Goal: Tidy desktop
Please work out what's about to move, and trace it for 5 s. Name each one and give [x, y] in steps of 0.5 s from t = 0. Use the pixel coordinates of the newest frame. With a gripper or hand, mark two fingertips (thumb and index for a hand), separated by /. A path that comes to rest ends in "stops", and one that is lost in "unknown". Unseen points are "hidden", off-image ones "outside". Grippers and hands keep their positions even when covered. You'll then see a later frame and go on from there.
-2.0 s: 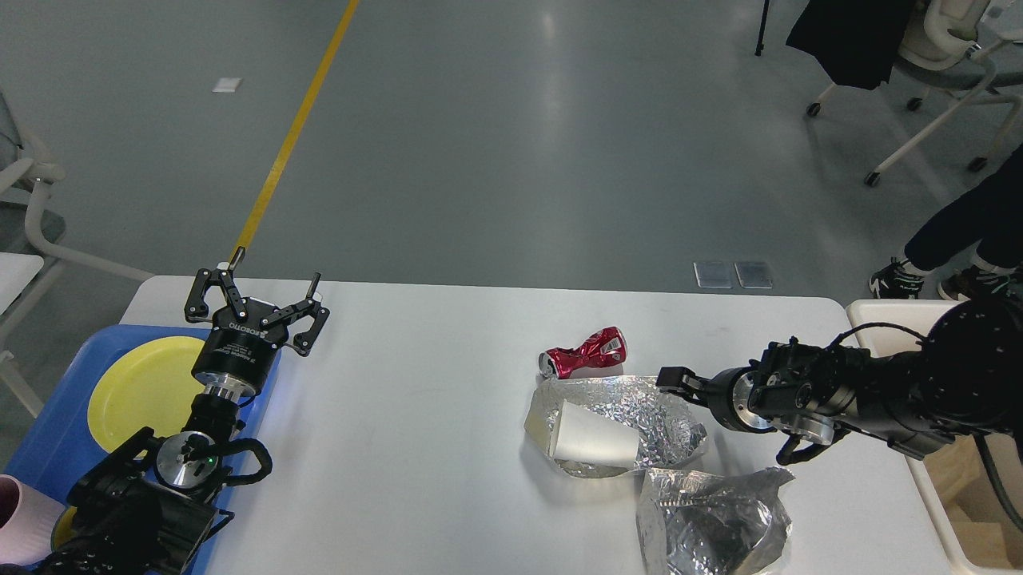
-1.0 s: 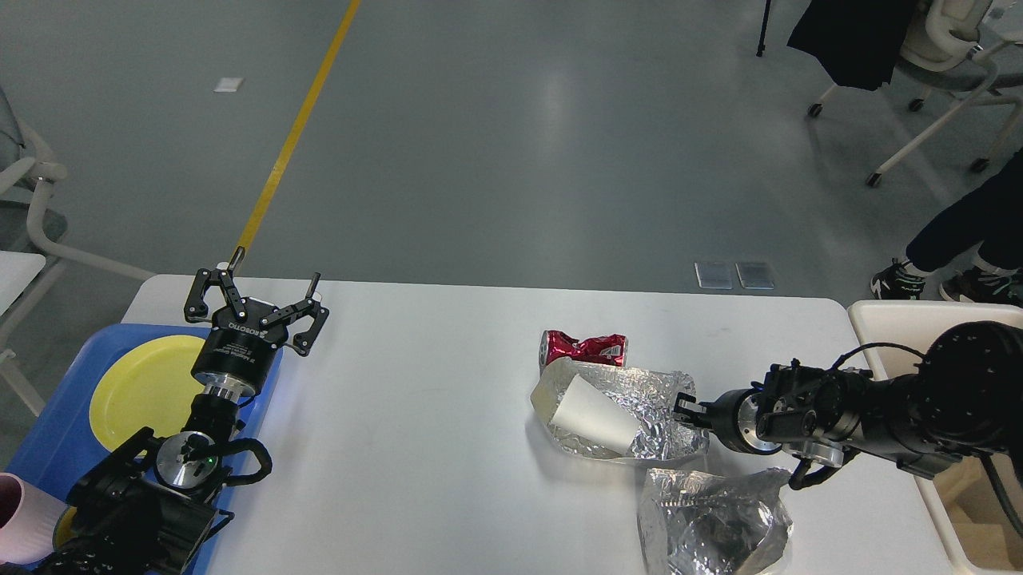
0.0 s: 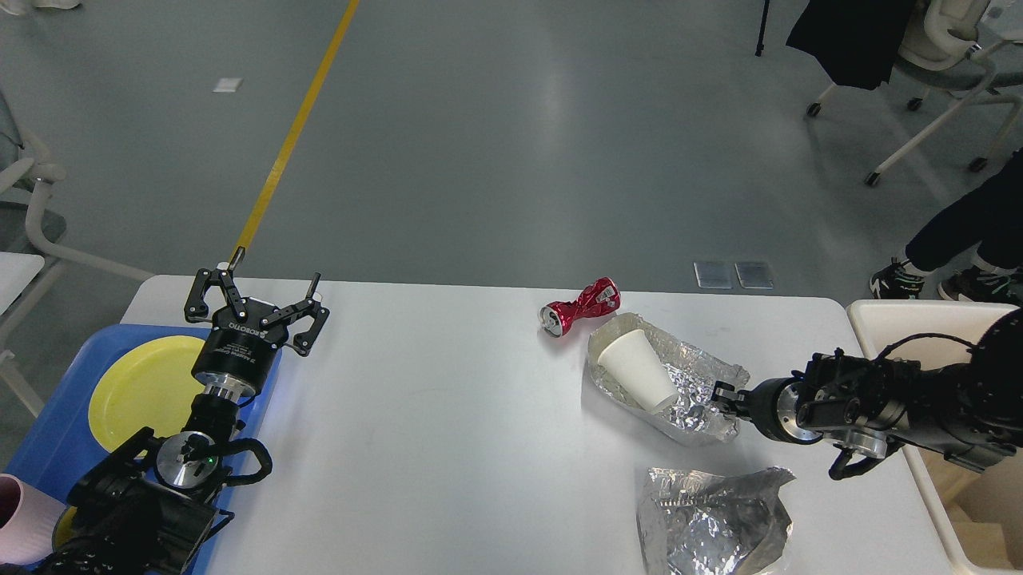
foil tray: [665, 379] [682, 309] [689, 222] [687, 233] [835, 275] [984, 317] [998, 381] [976, 466] [969, 498] stops
white paper cup: [636, 369] [645, 301] [649, 217] [588, 217] hidden hidden hidden hidden hidden hidden hidden
robot's right gripper: [721, 408]/[721, 408] [783, 340]/[783, 340] [783, 250]/[783, 250] [730, 232]/[730, 232] [1002, 232]/[1002, 232] outside outside [995, 286]/outside [726, 273]/[769, 315] [597, 299]/[644, 332] [646, 330]/[697, 358]

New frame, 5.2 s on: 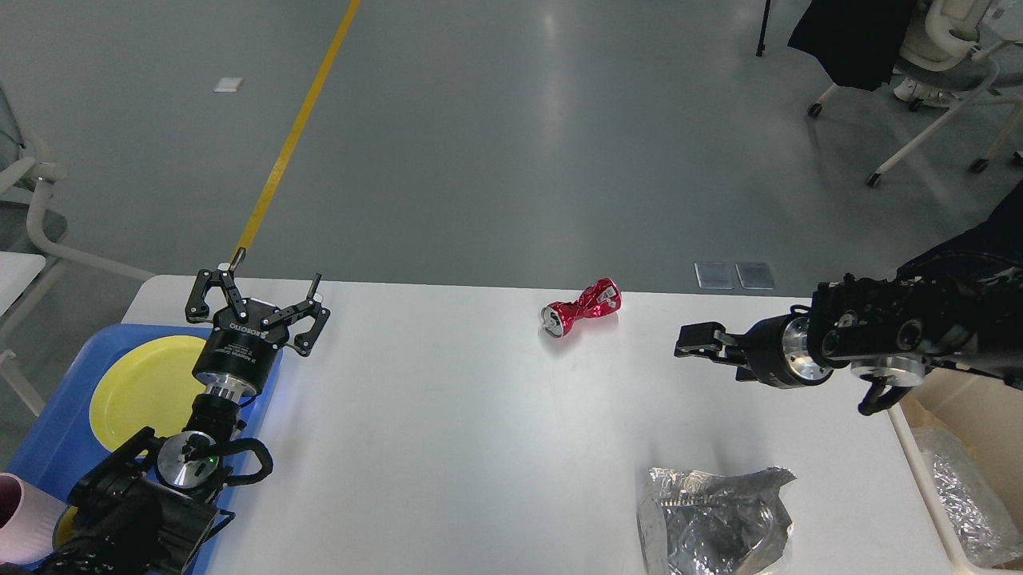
crushed red can: [580, 307] [580, 307] [580, 307] [580, 307] [580, 307] [580, 307] [580, 307] [580, 307] [580, 307] [580, 307] [600, 345]
crumpled foil sheet: [714, 522] [714, 522] [714, 522] [714, 522] [714, 522] [718, 524] [732, 503] [780, 483] [871, 372] [815, 275] [850, 297]
hand on the left: outside outside [1005, 147]/[1017, 155] [981, 141]/[992, 151] [971, 160]/[977, 172] [933, 118]/[939, 130] outside outside outside [518, 165]/[515, 190] [562, 231]/[553, 253]
hand on the right: outside outside outside outside [801, 24]/[807, 40] [749, 29]/[756, 43] [666, 33]/[676, 45] [619, 55]/[628, 65] [609, 62]/[615, 74] [631, 39]/[637, 51] outside
robot's right gripper: [678, 353]/[735, 374] [767, 407]/[833, 422] [825, 483]/[892, 501] [779, 486]/[839, 511] [768, 500]/[828, 528] [763, 514]/[791, 527] [781, 519]/[781, 519] [826, 510]/[826, 510] [955, 393]/[955, 393] [868, 284]/[868, 284] [936, 323]/[936, 323]

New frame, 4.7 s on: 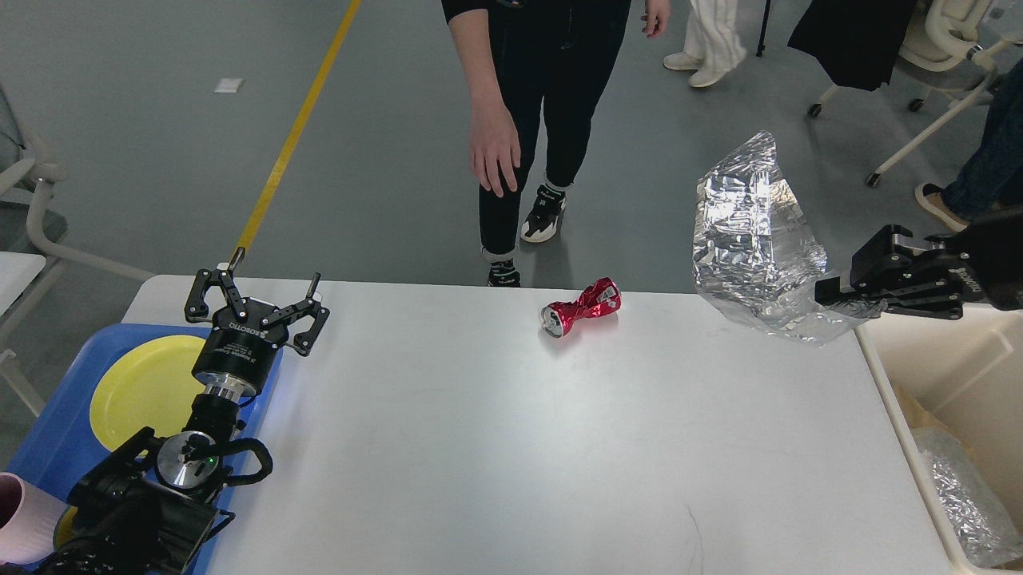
crushed red can: [580, 307] [610, 366] [630, 436] [635, 483] [635, 470] [636, 444] [635, 436] [639, 474] [644, 489] stops
crumpled foil sheet: [767, 248] [895, 324] [931, 400] [935, 448] [937, 457] stops
hand on the left: [518, 165]/[515, 190] [586, 266]/[573, 287] [576, 219]/[566, 234] [522, 98]/[518, 113] [534, 69]/[529, 85] [534, 55]/[529, 71] [520, 44]/[516, 60] [514, 37]/[509, 53] [564, 28]/[559, 42] [619, 24]/[614, 38] [660, 46]/[655, 59]
hand on the right: [644, 27]/[651, 38] outside outside [643, 35]/[645, 45] [653, 32]/[657, 41] [645, 22]/[649, 31] [631, 10]/[636, 18] outside outside outside outside
robot's right gripper: [812, 297]/[812, 297] [1013, 351]/[1013, 351] [979, 395]/outside [989, 380]/outside [936, 230]/[992, 264] [722, 343]/[777, 370] [694, 407]/[737, 462] [626, 404]/[643, 467] [628, 416]/[647, 480] [632, 447]/[657, 518] [620, 463]/[644, 531]

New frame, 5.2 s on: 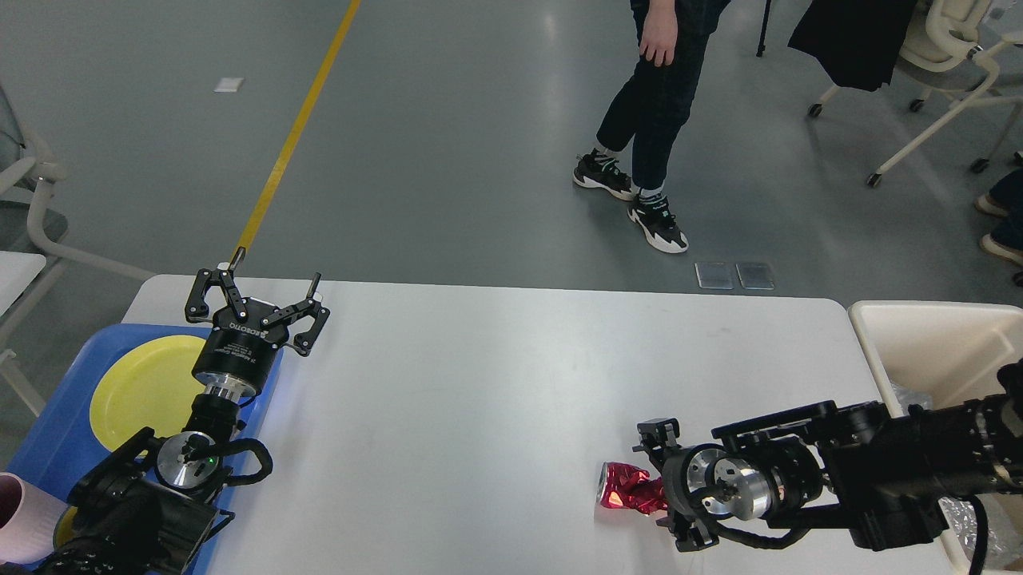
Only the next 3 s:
crushed red can: [644, 489] [638, 488] [676, 438] [752, 366] [920, 375] [968, 455] hidden
hand on the left: [673, 53]/[668, 65] [741, 74]/[728, 85] [807, 82]/[800, 93] [895, 90]/[901, 100] [980, 113]/[990, 122] [1012, 126]/[1018, 136] outside
robot's right gripper: [637, 453]/[656, 512] [639, 490]/[639, 490] [682, 385]/[682, 385] [717, 308]/[717, 308] [1010, 353]/[1010, 353] [983, 374]/outside [965, 249]/[995, 304]

